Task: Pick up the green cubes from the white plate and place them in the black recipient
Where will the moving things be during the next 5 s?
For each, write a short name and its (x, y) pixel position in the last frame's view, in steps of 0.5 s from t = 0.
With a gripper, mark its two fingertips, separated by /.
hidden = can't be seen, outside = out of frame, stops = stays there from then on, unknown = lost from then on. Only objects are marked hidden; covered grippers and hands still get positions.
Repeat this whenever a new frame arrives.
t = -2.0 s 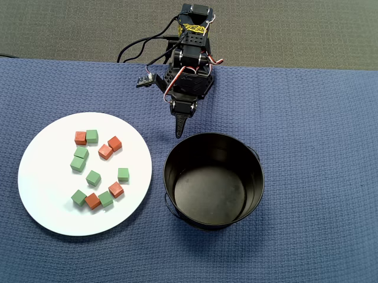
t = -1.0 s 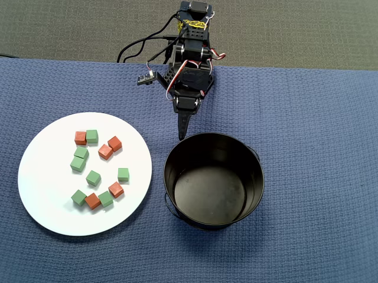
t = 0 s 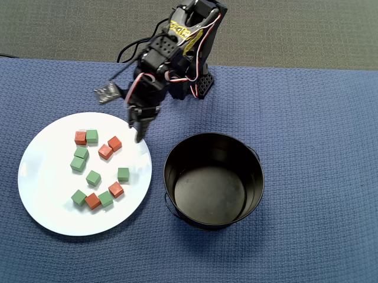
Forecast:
green cube: (92, 136) (92, 136) (92, 136) (92, 136) (92, 136) (92, 136) (92, 136) (92, 136) (92, 136) (95, 127) (126, 126)
gripper: (131, 132)/(134, 138) (116, 123)/(117, 129) (109, 122)/(108, 133) (102, 122)/(100, 132) (93, 126)/(91, 137) (93, 129)/(90, 140) (86, 135)/(85, 145) (91, 135)/(90, 145) (92, 135)/(92, 140) (92, 128)/(92, 129) (125, 120)/(126, 121)

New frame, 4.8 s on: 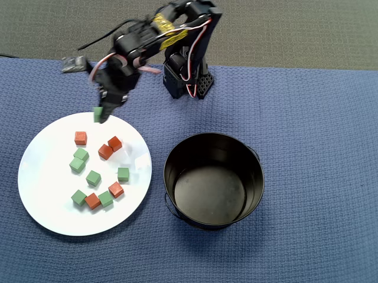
green cube: (100, 114) (165, 142) (217, 175) (236, 198) stops
green cube: (123, 175) (123, 175) (123, 175) (123, 175) (123, 175) (123, 175) hidden (122, 170) (144, 156) (178, 156) (212, 173)
gripper: (101, 116)/(101, 117) (167, 138)/(168, 139) (216, 159)/(228, 171) (116, 143)/(115, 152) (115, 157)/(113, 175) (123, 163)/(122, 185) (123, 170)/(123, 188) (121, 173)/(121, 175) (119, 141)/(118, 142) (211, 164)/(216, 171) (120, 144)/(118, 164)

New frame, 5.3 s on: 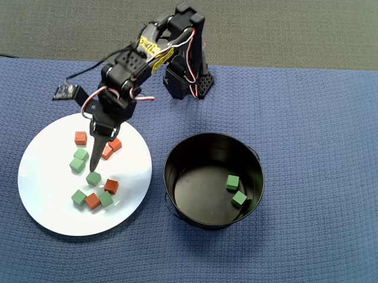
green cube: (93, 178) (93, 178) (93, 178) (93, 178) (93, 178) (93, 178) (93, 178) (87, 155) (151, 154) (209, 175) (224, 191)
gripper: (99, 149)/(92, 170) (91, 159)/(82, 178) (87, 166)/(81, 178) (90, 166)/(82, 180) (90, 167)/(83, 178) (98, 174)/(91, 185) (98, 178)/(96, 180) (82, 161)/(81, 163) (157, 155)/(156, 156) (203, 163)/(208, 180) (96, 153)/(95, 155)

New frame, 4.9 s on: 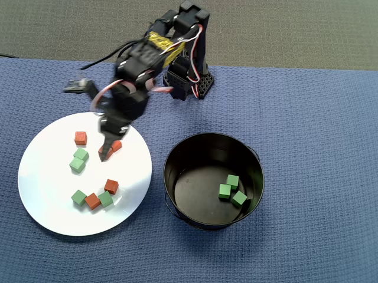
green cube: (77, 165) (77, 165) (77, 165) (77, 165) (77, 165) (77, 165) (77, 165) (78, 165) (78, 163) (91, 146) (187, 173)
gripper: (108, 153)/(105, 158) (97, 159)/(88, 173) (88, 160)/(78, 174) (86, 162)/(76, 176) (85, 165)/(76, 177) (83, 167)/(74, 179) (80, 163)/(72, 172) (80, 163)/(74, 169) (79, 163)/(78, 164) (96, 147)/(95, 148) (192, 166)/(192, 173)

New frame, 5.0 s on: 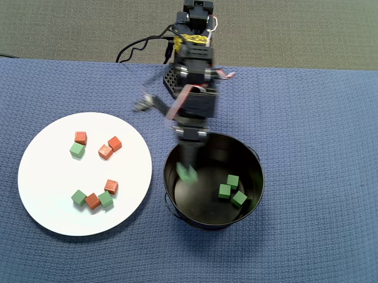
green cube: (187, 173) (219, 216) stops
green cube: (77, 150) (77, 150) (77, 150) (77, 150) hidden (77, 150) (77, 150) (77, 150) (76, 148) (84, 143) (159, 166)
gripper: (192, 166)/(192, 173) (143, 154)/(142, 163) (101, 148)/(96, 157) (97, 150)/(88, 165) (89, 152)/(80, 167) (83, 150)/(75, 164) (83, 151)/(75, 163) (80, 149)/(75, 158) (79, 149)/(78, 151) (77, 138)/(75, 139) (173, 165)/(172, 167)

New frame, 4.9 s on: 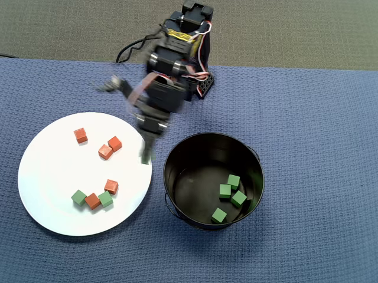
green cube: (147, 156) (205, 203) (205, 210) stops
gripper: (151, 159)/(150, 160) (196, 164)/(199, 182) (81, 145)/(79, 147) (75, 161)/(64, 175) (74, 170)/(59, 189) (71, 178)/(52, 191) (86, 181)/(66, 192) (87, 188)/(69, 198) (89, 189)/(73, 200) (84, 190)/(69, 200) (80, 192)/(67, 201)

